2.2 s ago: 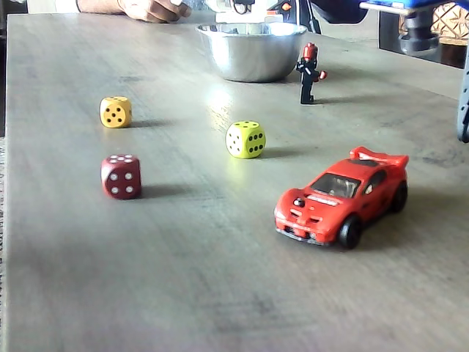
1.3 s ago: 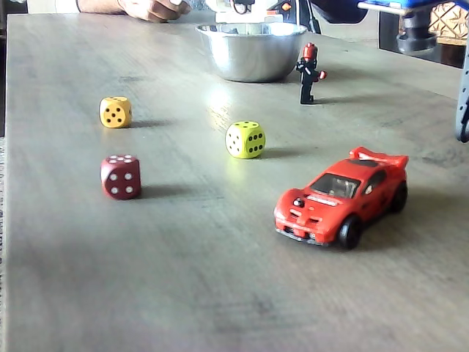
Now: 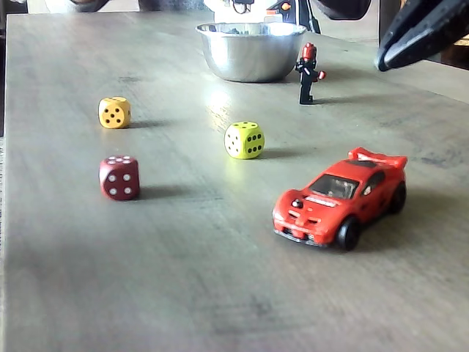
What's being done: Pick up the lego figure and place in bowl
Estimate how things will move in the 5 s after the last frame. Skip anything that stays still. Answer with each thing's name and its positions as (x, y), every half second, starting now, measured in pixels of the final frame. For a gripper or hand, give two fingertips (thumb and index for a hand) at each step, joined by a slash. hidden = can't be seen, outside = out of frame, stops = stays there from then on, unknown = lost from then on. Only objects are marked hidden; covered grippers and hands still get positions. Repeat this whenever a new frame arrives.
black robot gripper: (379, 67)/(383, 70) (372, 53)/(375, 56) outside outside outside outside (326, 24)/(331, 27) (325, 25)/(331, 25) (325, 23)/(332, 19) outside (289, 22)/(338, 9)

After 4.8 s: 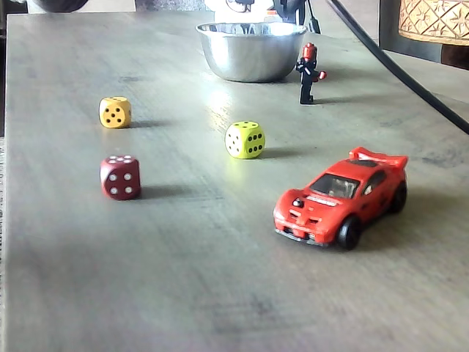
black and red lego figure: (309, 73) (309, 73) (309, 73) (309, 73) (309, 73) (309, 73) (320, 77) (352, 89) (363, 91) (372, 92) (372, 92)
black robot gripper: (289, 21)/(333, 0) (289, 24)/(344, 21) (280, 47)/(339, 47) (273, 66)/(335, 69) (275, 73)/(337, 76) (277, 81)/(339, 82) (295, 83)/(359, 77) (306, 75)/(372, 65) (310, 54)/(375, 46) (314, 33)/(373, 28) (323, 18)/(357, 17)

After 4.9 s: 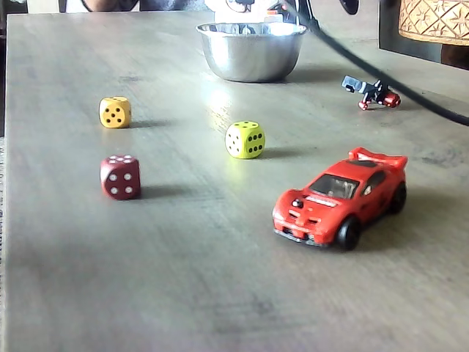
black and red lego figure: (372, 92) (372, 92) (372, 92) (372, 92) (372, 92) (372, 92) (372, 92) (372, 92) (372, 92) (372, 92) (390, 84)
black robot gripper: (314, 15)/(352, 14) (361, 32)/(377, 31) (353, 65)/(362, 68) (361, 82)/(369, 86) (364, 72)/(375, 75) (373, 62)/(388, 64) (367, 81)/(378, 86) (356, 98)/(369, 111) (361, 98)/(374, 112) (363, 98)/(376, 112) (363, 98)/(369, 103)
human hand: outside outside outside (156, 1)/(149, 7) outside outside outside (147, 0)/(139, 1) (152, 1)/(145, 7) stops

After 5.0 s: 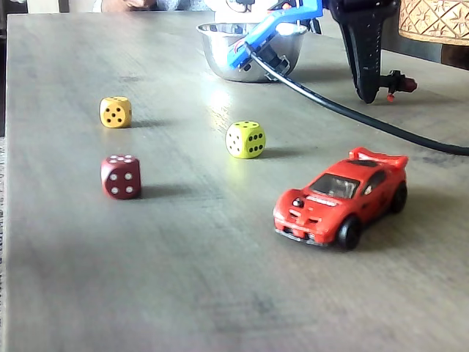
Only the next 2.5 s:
black and red lego figure: (390, 84) (349, 63) (309, 43) (268, 22) hidden hidden
black robot gripper: (363, 98)/(369, 103) (326, 76)/(328, 80) (288, 54)/(287, 56) (250, 32)/(246, 32) (252, 34)/(241, 36) (253, 36)/(235, 39)

